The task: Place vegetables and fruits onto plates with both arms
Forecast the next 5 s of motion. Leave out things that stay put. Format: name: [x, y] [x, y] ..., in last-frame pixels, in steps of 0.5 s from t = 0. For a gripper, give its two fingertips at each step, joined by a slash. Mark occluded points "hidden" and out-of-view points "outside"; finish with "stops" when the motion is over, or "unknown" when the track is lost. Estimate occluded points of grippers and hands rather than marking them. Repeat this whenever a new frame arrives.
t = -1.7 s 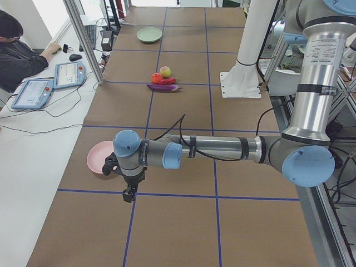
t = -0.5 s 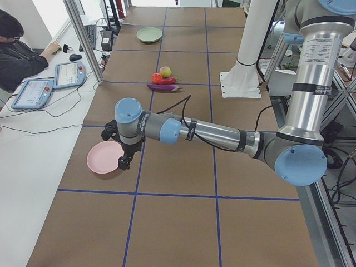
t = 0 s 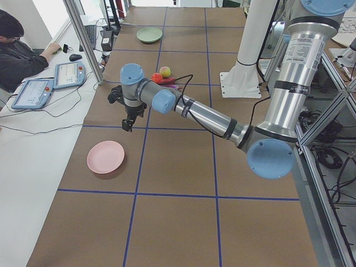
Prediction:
purple eggplant: [164, 87] [164, 87] [164, 87] [164, 87] [163, 88] [162, 88] [160, 88] [156, 89] [141, 95] [118, 109] [104, 129]
robot's left gripper: [130, 131]/[141, 118] [147, 111]/[152, 97] [161, 89]/[162, 77] [165, 85]/[166, 75] [167, 92]/[168, 83] [168, 93]/[169, 85] [169, 90]/[170, 86] [160, 92]/[159, 89] [142, 95]/[142, 92] [124, 106]/[125, 103] [108, 133]/[110, 130]
robot's right gripper: [175, 7]/[174, 3] [175, 8]/[174, 5] [174, 9]/[173, 5] [173, 9]/[172, 6] [173, 9]/[172, 6] [172, 8]/[171, 6] [169, 7]/[168, 5] [162, 11]/[162, 9] [158, 24]/[159, 21] [158, 39]/[159, 34] [159, 54]/[160, 49]

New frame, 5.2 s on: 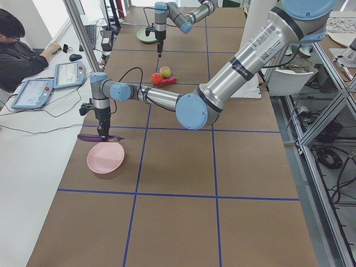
purple eggplant: [100, 138] [100, 146] [100, 153] stops
yellow peach: [165, 72] [165, 72] [165, 72] [165, 72] [165, 72] [165, 72] [164, 70] [161, 68] [156, 51] [150, 34] [144, 17]
robot's left gripper: [105, 141]/[107, 138] [107, 148]/[109, 146] [102, 146]/[108, 141] [97, 145]/[103, 139] [96, 144]/[102, 138] [95, 145]/[101, 138] [94, 143]/[100, 136] [97, 132]/[103, 125] [118, 107]/[121, 98] [153, 83]/[151, 74] [169, 77]/[166, 68]
robot's right gripper: [159, 57]/[161, 52] [161, 61]/[162, 55] [162, 66]/[163, 60] [163, 70]/[164, 63] [163, 73]/[164, 66] [164, 75]/[164, 68] [162, 76]/[163, 70] [157, 67]/[159, 62] [151, 50]/[153, 46] [146, 34]/[148, 29] [143, 20]/[143, 14]

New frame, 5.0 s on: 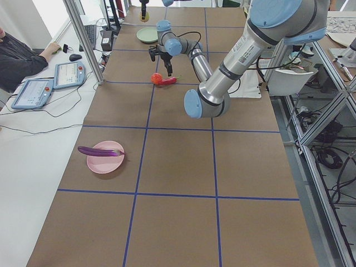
red chili pepper: [168, 81] [168, 81] [168, 81] [168, 81] [166, 79] [163, 76] [160, 73] [154, 71] [144, 74] [128, 87] [112, 100]
yellow peach: [144, 17] [144, 18] [144, 20] [144, 21] [146, 24] [149, 30] [151, 34] hidden hidden hidden [152, 36]
robot's left gripper: [169, 77]/[166, 68] [173, 80]/[170, 72] [174, 83]/[171, 74] [175, 85]/[172, 78] [173, 81]/[171, 77] [170, 76]/[169, 72] [168, 75]/[167, 72] [164, 74]/[163, 70] [153, 73]/[152, 69] [136, 85]/[137, 81] [117, 108]/[119, 103]
robot's right gripper: [143, 20]/[143, 14] [141, 20]/[141, 13] [142, 23]/[142, 17] [143, 25]/[143, 18] [145, 27]/[145, 21] [149, 33]/[148, 27] [151, 38]/[150, 32] [151, 38]/[150, 32] [150, 38]/[149, 32] [149, 40]/[150, 34] [151, 46]/[153, 40]

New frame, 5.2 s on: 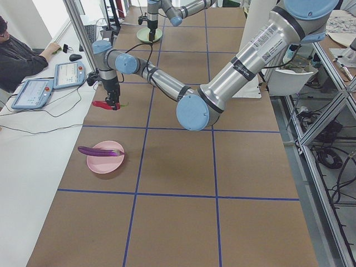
red chili pepper: [106, 105] [103, 122] [101, 140] [98, 157] [101, 162] [104, 164] stops
robot's left gripper: [109, 119]/[112, 114] [95, 148]/[99, 143] [99, 157]/[104, 153] [103, 164]/[108, 161] [102, 165]/[108, 160] [98, 162]/[108, 154] [94, 160]/[104, 150] [93, 159]/[102, 149] [92, 159]/[102, 149] [92, 159]/[102, 149] [92, 150]/[102, 140]
robot's right gripper: [151, 48]/[153, 43] [152, 57]/[155, 52] [154, 62]/[157, 56] [154, 64]/[158, 59] [155, 65]/[158, 60] [156, 66]/[159, 60] [154, 71]/[157, 65] [152, 76]/[154, 70] [152, 79]/[154, 74] stops

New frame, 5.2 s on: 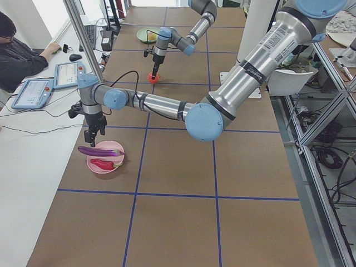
round red fruit: [154, 78] [149, 69] [144, 60] [140, 49] [139, 35] [138, 23] [142, 25] [146, 27] stops
robot's left gripper: [95, 145]/[104, 134] [116, 137]/[126, 125] [133, 140]/[140, 127] [133, 150]/[139, 135] [130, 159]/[138, 143] [131, 161]/[139, 145] [131, 161]/[139, 145] [131, 161]/[139, 145] [131, 161]/[139, 145] [131, 162]/[139, 146] [134, 168]/[144, 152]
robot's right gripper: [152, 79]/[153, 75] [147, 74]/[149, 70] [144, 65]/[146, 62] [139, 49]/[140, 45] [138, 33]/[138, 29] [138, 24]/[137, 21] [143, 26]/[143, 22] [148, 29]/[147, 25] [148, 29]/[147, 25] [148, 19]/[148, 15] [156, 9]/[155, 4]

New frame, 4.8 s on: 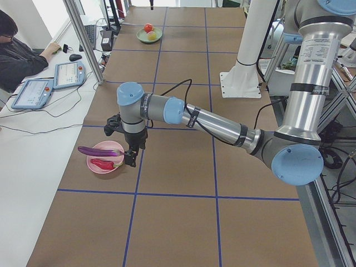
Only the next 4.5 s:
robot's left gripper: [133, 166]/[142, 150] [136, 174]/[146, 157] [143, 186]/[154, 168] [148, 191]/[158, 173] [148, 191]/[158, 172] [147, 190]/[156, 171] stops
robot's right gripper: [152, 11]/[152, 7] [164, 6]/[163, 2] [171, 5]/[169, 2] [172, 4]/[171, 0] [174, 4]/[173, 0] [176, 5]/[176, 1] [178, 5]/[179, 2] stops

